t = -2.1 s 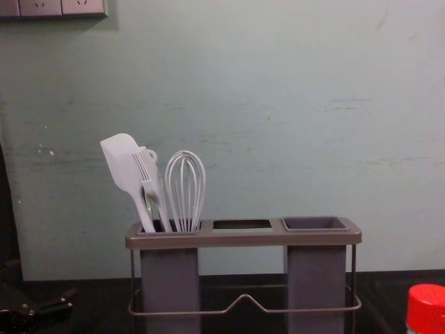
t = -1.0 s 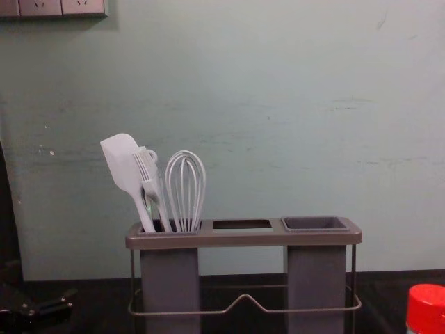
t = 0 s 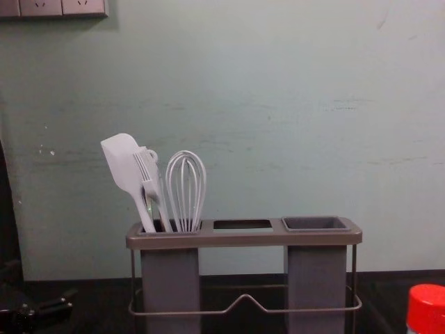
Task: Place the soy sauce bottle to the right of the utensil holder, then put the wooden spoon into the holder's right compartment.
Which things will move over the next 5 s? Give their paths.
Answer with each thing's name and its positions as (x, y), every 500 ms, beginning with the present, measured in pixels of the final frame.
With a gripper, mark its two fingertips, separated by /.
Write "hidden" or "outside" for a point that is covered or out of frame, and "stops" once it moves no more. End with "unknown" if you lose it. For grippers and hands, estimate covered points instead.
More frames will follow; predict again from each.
soy sauce bottle with red cap: (427, 313) (427, 313) (427, 313) (427, 313) (427, 313) (427, 313) (427, 313) (427, 313) (431, 309) (439, 298) (430, 284)
robot's right gripper: outside outside outside outside outside/(437, 294) outside/(417, 289) outside/(425, 284) (390, 329)/(417, 290) (408, 307)/(422, 288) (439, 243)/outside (418, 225)/(433, 216)

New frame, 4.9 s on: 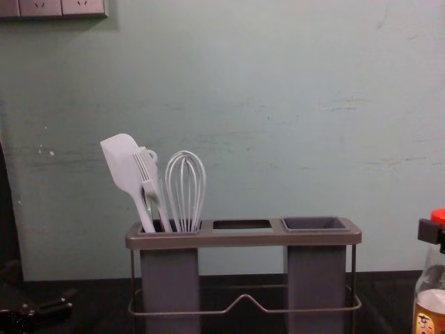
soy sauce bottle with red cap: (435, 285) (413, 279) (397, 281) (392, 281) (390, 285) stops
robot's right gripper: (423, 229)/(438, 220) (394, 219)/(409, 212) (379, 221)/(394, 214) (374, 222)/(389, 215) (371, 226)/(390, 217) (379, 192)/(421, 176) (394, 196)/(442, 171) (356, 258)/(404, 220) (312, 322)/(360, 271) (315, 318)/(363, 268) outside/(355, 280)

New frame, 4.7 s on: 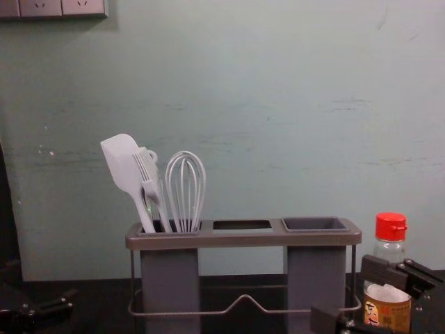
robot's right gripper: (315, 317)/(363, 267) outside/(355, 296) outside outside outside outside outside outside outside outside outside

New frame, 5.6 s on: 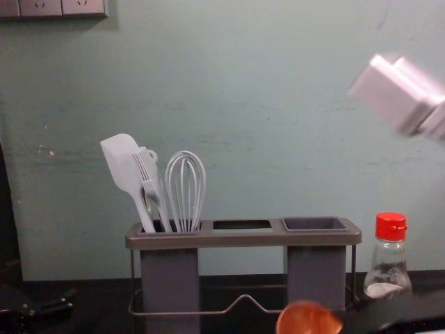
wooden spoon: (310, 324) (359, 252) (398, 194) (397, 199) (396, 201) (367, 170) (339, 143) (311, 115) (301, 124) (304, 157) (309, 183)
robot's right gripper: outside/(325, 325) (309, 217)/(357, 183) (328, 144)/(385, 105) (326, 148)/(383, 110) (327, 148)/(384, 112) (300, 110)/(350, 77) (263, 81)/(308, 48) (249, 54)/(295, 24) (258, 60)/(306, 36) (265, 98)/(314, 77) (269, 131)/(318, 110)

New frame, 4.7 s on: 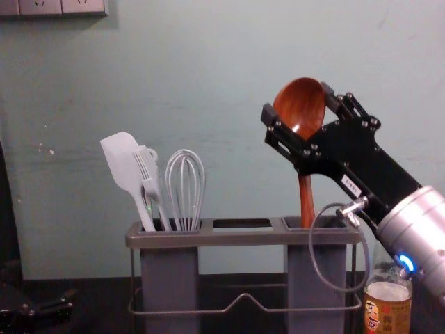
wooden spoon: (305, 170) (312, 191) (315, 202) (308, 215) (298, 230) stops
robot's right gripper: (268, 112)/(317, 92) (276, 137)/(326, 117) (282, 145)/(332, 124) (274, 152)/(335, 126) (292, 80)/(361, 56) (350, 51)/(421, 21) (345, 48)/(416, 18) (344, 47)/(415, 17) (346, 98)/(411, 70) (409, 155)/outside (418, 238)/outside

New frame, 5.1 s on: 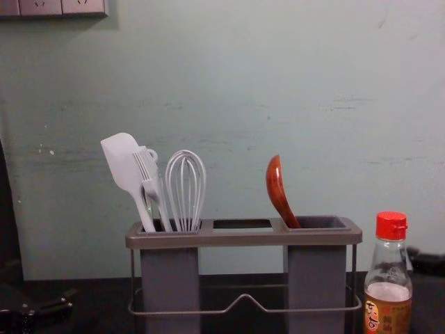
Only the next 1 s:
robot's right gripper: (413, 254)/outside (404, 263)/outside (405, 263)/outside

